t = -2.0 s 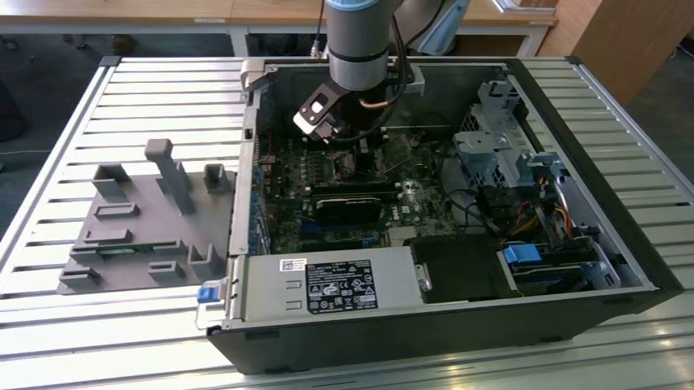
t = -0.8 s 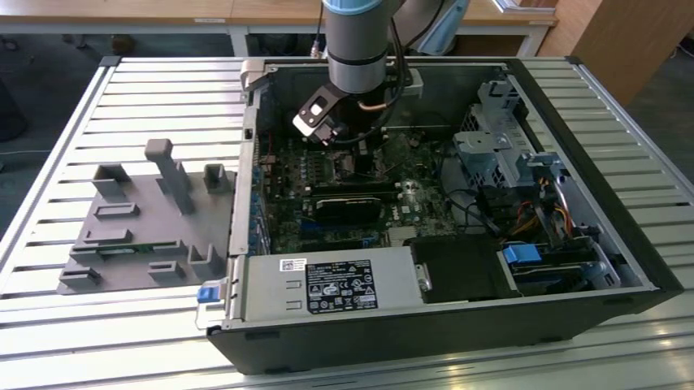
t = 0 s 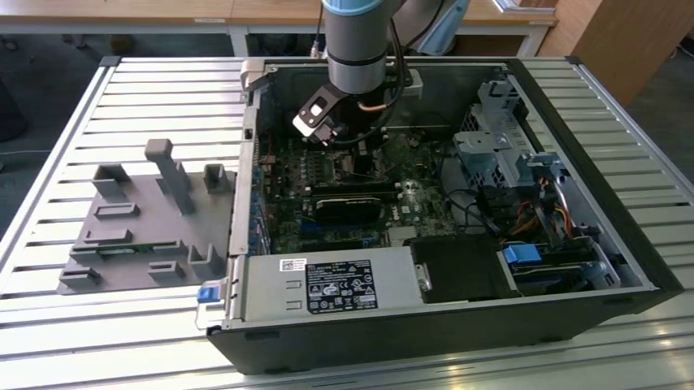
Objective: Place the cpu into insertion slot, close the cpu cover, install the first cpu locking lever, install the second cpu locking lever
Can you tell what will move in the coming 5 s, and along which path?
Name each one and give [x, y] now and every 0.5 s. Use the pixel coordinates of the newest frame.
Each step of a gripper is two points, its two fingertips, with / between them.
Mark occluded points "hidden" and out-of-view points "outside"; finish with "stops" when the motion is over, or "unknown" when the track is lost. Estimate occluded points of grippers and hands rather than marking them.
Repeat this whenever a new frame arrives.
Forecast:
gripper: [365, 195]/[360, 175] [365, 195]/[360, 175] [365, 196]/[360, 173] [365, 195]/[360, 172] [365, 193]/[360, 170] [364, 188]/[361, 173] [363, 183]/[361, 177] stops

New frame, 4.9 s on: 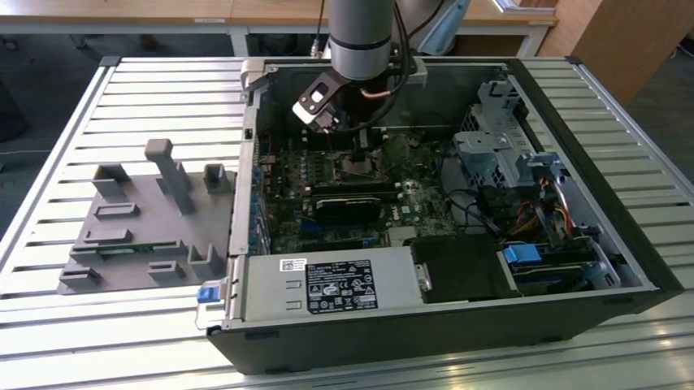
gripper: [362, 178]/[362, 178] [362, 177]/[362, 177] [362, 176]/[362, 176] [362, 174]/[362, 174] [363, 167]/[363, 166] [363, 159]/[363, 158] [363, 158]/[363, 157] [364, 160]/[364, 160] [366, 161]/[366, 160] [373, 160]/[373, 160] [382, 159]/[382, 159]

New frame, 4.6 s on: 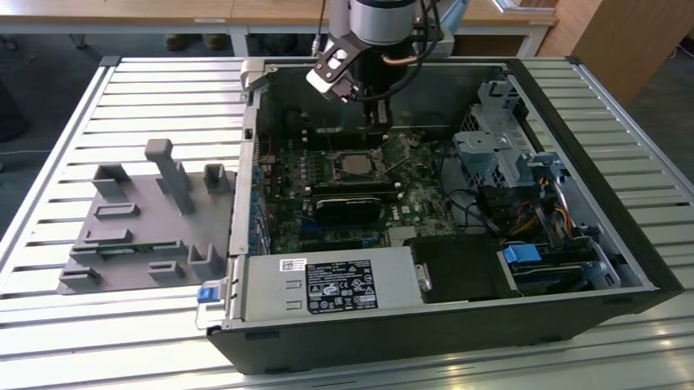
gripper: [375, 160]/[375, 160] [384, 159]/[384, 159] [391, 158]/[391, 158] [397, 158]/[397, 157] [401, 157]/[401, 157] [404, 156]/[404, 156] [408, 156]/[408, 156] [412, 156]/[412, 155] [414, 156]/[414, 155] stops

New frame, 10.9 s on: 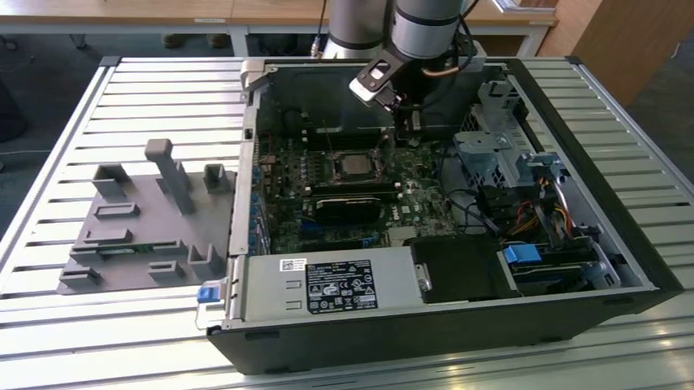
gripper: [403, 162]/[403, 161] [400, 162]/[400, 162] [398, 162]/[398, 162] [395, 163]/[395, 163] [392, 163]/[392, 163] [390, 164]/[390, 163] [387, 164]/[387, 164] [386, 165]/[386, 165] [385, 167]/[385, 167] [379, 168]/[379, 168] [374, 169]/[374, 169]

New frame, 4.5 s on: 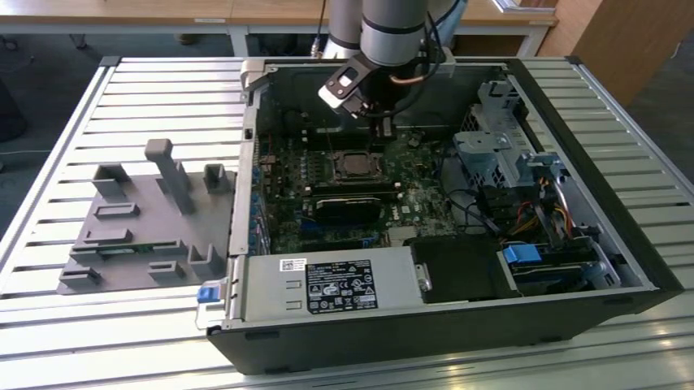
gripper: [379, 168]/[379, 168] [374, 169]/[374, 169] [370, 169]/[369, 169] [366, 170]/[366, 169] [365, 170]/[365, 170] [364, 170]/[364, 170] [364, 170]/[364, 170] [364, 169]/[364, 169] [365, 169]/[364, 169] [365, 167]/[365, 167] [365, 163]/[365, 163]

